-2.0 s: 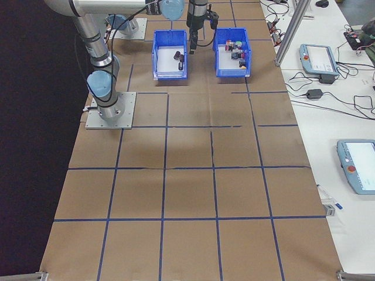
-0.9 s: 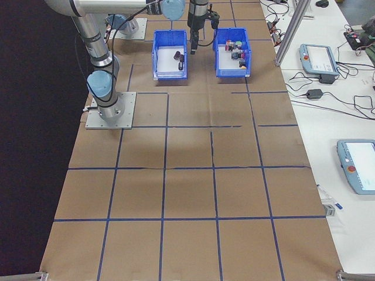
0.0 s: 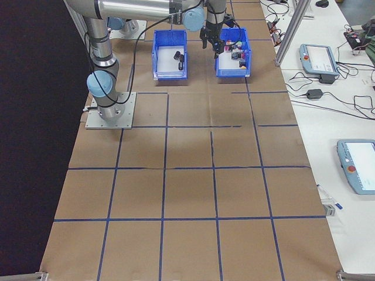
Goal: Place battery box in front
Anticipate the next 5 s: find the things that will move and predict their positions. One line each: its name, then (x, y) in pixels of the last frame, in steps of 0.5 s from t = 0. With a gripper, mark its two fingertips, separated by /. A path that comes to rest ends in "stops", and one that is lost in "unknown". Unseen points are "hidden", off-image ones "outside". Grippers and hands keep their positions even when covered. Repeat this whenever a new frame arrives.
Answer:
blue bin with black batteries: (170, 54) (170, 54) (170, 54) (170, 54) (170, 54) (170, 54) (170, 54) (173, 51) (182, 41) (192, 31) (205, 33)
blue bin with colored buttons: (232, 52) (232, 52) (232, 52) (232, 52) (232, 52) (233, 52) (235, 51) (238, 53) (244, 62) (251, 71) (240, 79)
robot's left gripper: (172, 3)/(182, 8) (157, 17)/(170, 20) (150, 31)/(164, 32) (149, 40)/(163, 40) (149, 44)/(162, 44) (152, 47)/(163, 48) (158, 51)/(160, 51) (159, 51)/(159, 51) (165, 44)/(165, 44) (177, 31)/(177, 31) (192, 21)/(192, 21)
robot's right gripper: (205, 49)/(215, 58) (217, 42)/(232, 47) (222, 34)/(238, 35) (216, 33)/(231, 33) (211, 39)/(225, 40) (214, 47)/(221, 46) (218, 46)/(219, 46) (223, 42)/(224, 42) (231, 47)/(232, 47) (233, 61)/(234, 61) (230, 75)/(231, 74)

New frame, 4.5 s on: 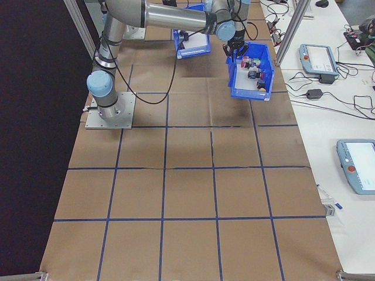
blue bin with black batteries: (192, 31) (205, 33) (218, 34) (231, 36) (233, 44) (235, 51) stops
blue bin with colored buttons: (251, 71) (239, 79) (228, 87) (217, 95) (209, 94) (200, 94) (192, 92) (184, 89) (181, 82) (182, 75) (183, 68)
robot's left gripper: (177, 31)/(177, 31) (192, 21)/(192, 21) (206, 25)/(206, 25) (216, 36)/(216, 36) (219, 48)/(219, 48) (218, 52)/(219, 52) (212, 51)/(225, 48) (215, 43)/(229, 41) (209, 29)/(223, 29) (202, 8)/(214, 12) outside
robot's right gripper: (233, 61)/(234, 61) (229, 75)/(231, 75) (215, 83)/(216, 83) (198, 85)/(199, 85) (189, 84)/(190, 84) (181, 85)/(183, 85) (175, 84)/(176, 84) (169, 80)/(170, 80) (165, 74)/(166, 74) (166, 68)/(168, 68) (167, 61)/(169, 61)

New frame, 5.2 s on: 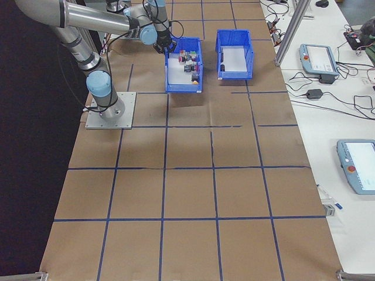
robot's right gripper: (168, 59)/(169, 58) (167, 57)/(168, 57) (160, 55)/(174, 54) (162, 53)/(176, 52) (169, 51)/(184, 51) (180, 54)/(195, 56) (194, 55)/(206, 61) (206, 52)/(212, 61) (206, 48)/(205, 60) (204, 44)/(202, 56) (202, 43)/(201, 54)

